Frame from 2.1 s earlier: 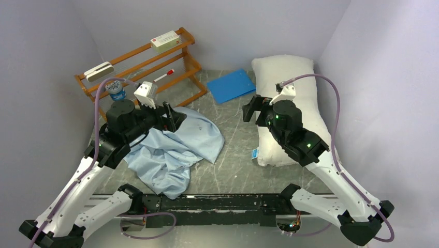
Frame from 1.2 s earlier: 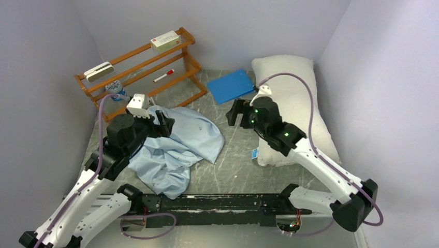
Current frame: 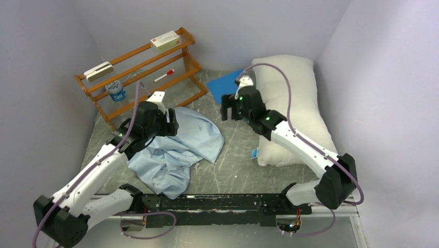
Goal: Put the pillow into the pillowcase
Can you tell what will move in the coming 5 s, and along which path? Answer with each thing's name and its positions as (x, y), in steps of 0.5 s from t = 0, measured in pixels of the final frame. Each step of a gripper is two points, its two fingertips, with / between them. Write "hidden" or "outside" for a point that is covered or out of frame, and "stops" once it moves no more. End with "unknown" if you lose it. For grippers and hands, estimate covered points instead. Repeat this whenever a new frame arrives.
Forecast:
light blue pillowcase: (173, 148) (173, 148) (173, 148) (173, 148) (179, 144) (196, 135) (211, 124) (221, 123) (223, 123) (224, 123) (223, 117)
robot's left gripper: (163, 124)/(178, 125) (151, 122)/(168, 122) (147, 126)/(162, 125) (148, 127)/(163, 126) (158, 134)/(173, 134) (165, 133)/(179, 135) (165, 139)/(179, 138) (168, 158)/(181, 155) (171, 172)/(180, 168) (172, 175)/(182, 171) (180, 148)/(180, 148)
robot's right gripper: (221, 110)/(239, 107) (211, 151)/(216, 148) (204, 161)/(211, 157) (211, 143)/(211, 143) (220, 96)/(220, 96) (243, 50)/(243, 50) (270, 32)/(270, 32) (280, 29)/(280, 29) (276, 31)/(276, 31) stops

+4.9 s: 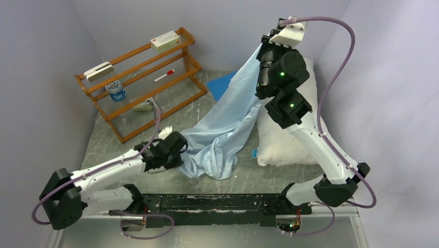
light blue pillowcase: (225, 121) (208, 90) (240, 118) (248, 132) (248, 134) (248, 134) (248, 134) (248, 129) (246, 108) (246, 118) (215, 130)
robot's left gripper: (180, 162)/(180, 162) (122, 89)/(122, 88) (159, 99)/(159, 99) (187, 120)/(201, 119) (204, 160)/(216, 162) (219, 165)/(232, 169) (218, 161)/(230, 164) (219, 153)/(219, 153) (182, 107)/(182, 107) (139, 100)/(139, 100) (100, 114)/(100, 114)
robot's right gripper: (274, 33)/(274, 33) (318, 16)/(318, 16) (328, 27)/(328, 27) (312, 47)/(312, 47) (296, 49)/(296, 49) (298, 49)/(298, 49) (297, 48)/(297, 48) (293, 41)/(293, 41) (314, 23)/(314, 23) (420, 31)/(420, 31) (268, 27)/(268, 27)

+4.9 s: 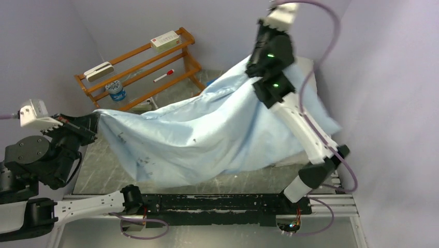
light blue pillowcase: (218, 129) (194, 132) (189, 133) (190, 132) (190, 132) (190, 132) (205, 126) (209, 125) stops
robot's left gripper: (99, 111)/(100, 111) (144, 130)/(144, 130) (148, 133)/(148, 133) (144, 132)/(144, 132) (150, 130)/(150, 130) (152, 129)/(152, 129) (159, 133)/(159, 133) (157, 140)/(158, 140) (155, 126)/(177, 127) (170, 129)/(188, 139) (170, 126)/(188, 136)
robot's right gripper: (280, 19)/(280, 19) (236, 51)/(236, 51) (211, 63)/(223, 61) (220, 89)/(236, 93) (224, 126)/(233, 133) (230, 134)/(230, 135) (254, 106)/(254, 106) (245, 79)/(262, 82) (265, 62)/(285, 66) (268, 67)/(286, 69) (277, 75)/(278, 75)

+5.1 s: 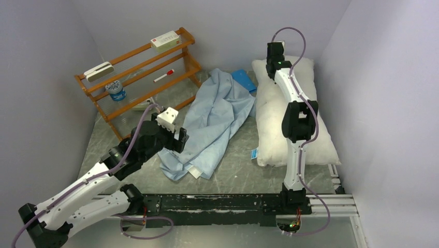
light blue pillowcase: (209, 125) (209, 125) (209, 125) (209, 125) (209, 125) (209, 124) (206, 121) (203, 117) (205, 111) (207, 110) (207, 108)
white pillow: (292, 114) (290, 112) (290, 112) (288, 113) (287, 114) (285, 115) (270, 122) (252, 132) (236, 150) (233, 160) (243, 146)
robot's left gripper: (171, 125)/(188, 135) (195, 133)/(199, 146) (193, 142)/(191, 159) (180, 142)/(178, 158) (176, 144)/(173, 158) (182, 133)/(182, 133) (188, 98)/(188, 98) (183, 85)/(183, 85) (185, 81)/(185, 81) (186, 83)/(186, 83) (187, 87)/(187, 87)
robot's right gripper: (277, 74)/(278, 74) (285, 66)/(286, 66) (287, 72)/(287, 72) (288, 72)/(288, 72) (286, 72)/(286, 72) (284, 74)/(284, 74) (266, 89)/(266, 89) (250, 111)/(251, 111) (225, 149)/(225, 149) (217, 150)/(217, 150) (235, 126)/(235, 126)

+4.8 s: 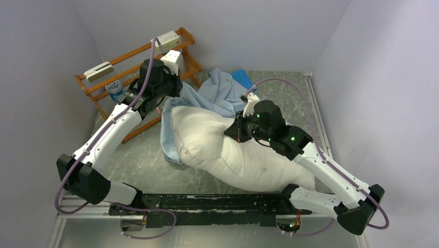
light blue pillowcase: (206, 110) (209, 104) (216, 100) (218, 99) (218, 99) (216, 96) (221, 87) (218, 95) stops
white pillow: (240, 151) (250, 137) (240, 145) (232, 151) (230, 151) (241, 142) (250, 133) (238, 148) (236, 149) (235, 150) (234, 152)
robot's left gripper: (182, 85)/(183, 85) (194, 87)/(194, 87) (194, 83)/(194, 83) (192, 100)/(192, 100) (186, 95)/(187, 95) (185, 89)/(185, 89) (193, 86)/(193, 86) (195, 70)/(195, 70) (192, 79)/(192, 79) (186, 81)/(186, 81) (184, 82)/(184, 82)
robot's right gripper: (227, 132)/(227, 132) (247, 110)/(247, 110) (227, 129)/(230, 127) (205, 137)/(216, 121) (195, 144)/(196, 141) (231, 112)/(231, 112) (245, 99)/(246, 99) (222, 135)/(222, 135) (214, 134)/(215, 134) (222, 129)/(222, 129) (213, 141)/(221, 135)

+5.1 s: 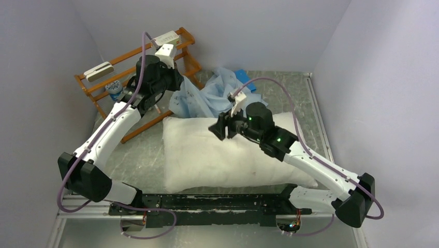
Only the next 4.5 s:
robot's left gripper: (183, 78)/(183, 78) (183, 52)/(183, 52) (183, 52)/(183, 52) (182, 54)/(182, 54) (180, 57)/(180, 57) (184, 81)/(184, 81) (187, 83)/(187, 83) stops
robot's right gripper: (209, 128)/(218, 122) (189, 107)/(199, 103) (178, 103)/(189, 98) (195, 95)/(195, 95) (238, 55)/(238, 55) (239, 82)/(247, 81) (210, 105)/(222, 90) (193, 143)/(197, 123) (186, 151)/(187, 131) (188, 145)/(188, 145)

